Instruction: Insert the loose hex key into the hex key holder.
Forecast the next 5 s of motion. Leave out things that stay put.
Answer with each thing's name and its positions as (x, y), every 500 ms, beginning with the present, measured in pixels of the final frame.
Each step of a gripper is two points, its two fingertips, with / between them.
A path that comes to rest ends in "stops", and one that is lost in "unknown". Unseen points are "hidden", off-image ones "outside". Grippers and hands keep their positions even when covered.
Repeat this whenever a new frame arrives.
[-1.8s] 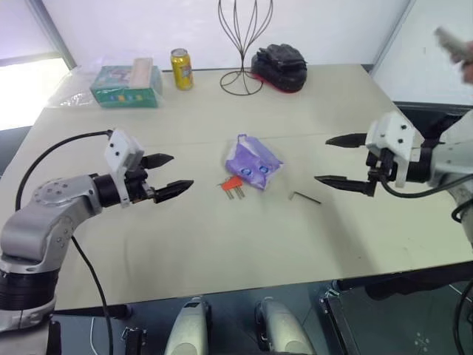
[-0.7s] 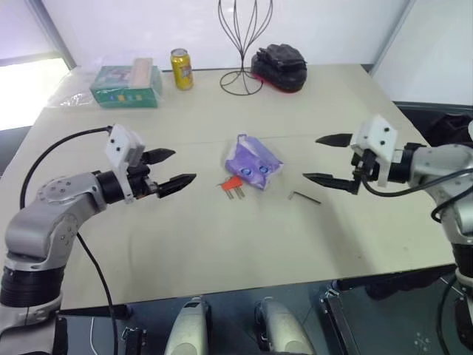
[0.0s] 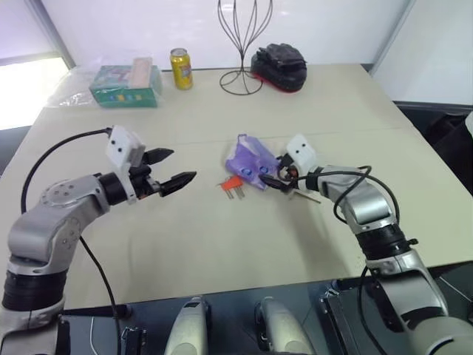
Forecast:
purple tissue pack: (253, 162) (251, 162) (315, 127) (360, 142) (401, 168) (412, 176) stops
left gripper: (174, 151)/(197, 172) (171, 154)/(195, 175) (174, 154)/(198, 176) (177, 154)/(200, 176) (180, 154)/(202, 176) (179, 154)/(202, 176) (170, 156)/(192, 178) (159, 159)/(183, 180) stops
right gripper: (275, 158)/(259, 176) (265, 166)/(260, 169) (319, 120)/(316, 125) (356, 129)/(353, 135) (389, 152)/(386, 159) (352, 122)/(326, 143) (279, 143)/(256, 164) (252, 167)/(237, 189) (251, 172)/(236, 189) (237, 175)/(223, 198) (239, 177)/(224, 198)

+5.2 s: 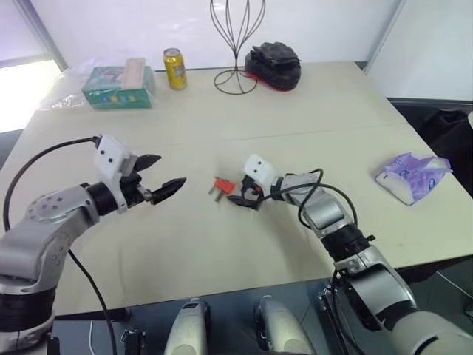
orange hex key holder: (223, 186) (221, 186) (221, 186) (219, 183) (219, 164) (218, 146) (215, 136) stops
left gripper: (162, 157)/(187, 178) (163, 155)/(188, 177) (163, 155)/(189, 178) (167, 154)/(191, 176) (182, 141)/(202, 164) (197, 129)/(212, 153) (207, 122)/(220, 146) (210, 126)/(222, 146) (213, 133)/(222, 139) stops
right gripper: (242, 177)/(226, 197) (240, 175)/(224, 197) (235, 177)/(220, 195) (227, 179)/(222, 189) (226, 157)/(224, 170) (225, 135)/(227, 152) (223, 123)/(226, 142) (220, 124)/(224, 143) (219, 123)/(223, 143) (230, 125)/(233, 152) (279, 147)/(277, 179)

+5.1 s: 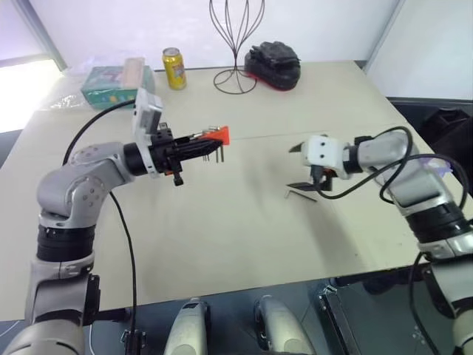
orange hex key holder: (215, 139) (213, 143) (211, 144) (211, 143) (213, 135) (215, 129) (214, 128) (214, 126) (214, 125) (214, 124) (228, 142)
metal L-shaped hex key: (300, 195) (300, 195) (300, 195) (296, 166) (271, 76) (243, 73) (224, 86) (221, 100) (223, 114) (225, 129) (237, 146)
left gripper: (215, 135)/(223, 142) (214, 140)/(222, 147) (212, 142)/(220, 148) (212, 141)/(219, 147) (214, 133)/(222, 139) (215, 126)/(224, 132) (215, 126)/(223, 132) (214, 125)/(223, 130) (215, 123)/(223, 129) (215, 121)/(223, 127) (224, 137)/(235, 143)
right gripper: (289, 152)/(286, 185) (293, 167)/(289, 189) (292, 179)/(289, 187) (290, 151)/(288, 154) (273, 50)/(268, 54) (245, 43)/(239, 49) (222, 58)/(217, 64) (222, 67)/(211, 83) (231, 74)/(211, 105) (241, 81)/(211, 126) (272, 121)/(249, 161)

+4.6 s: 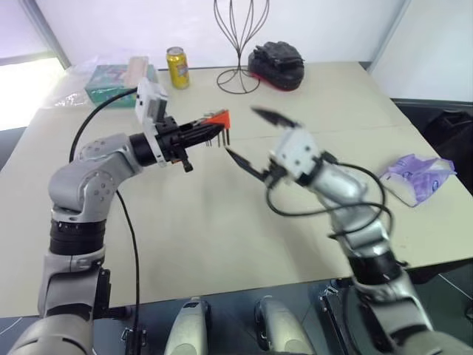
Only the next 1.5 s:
orange hex key holder: (217, 123) (231, 147) (246, 171) (257, 190)
metal L-shaped hex key: (226, 127) (239, 151) (253, 175) (263, 194)
left gripper: (217, 121)/(225, 126) (226, 141)/(238, 148) (235, 162)/(250, 170) (226, 175)/(244, 185)
right gripper: (251, 108)/(225, 148) (277, 124)/(255, 165) (304, 140)/(284, 181) (326, 154)/(310, 195)

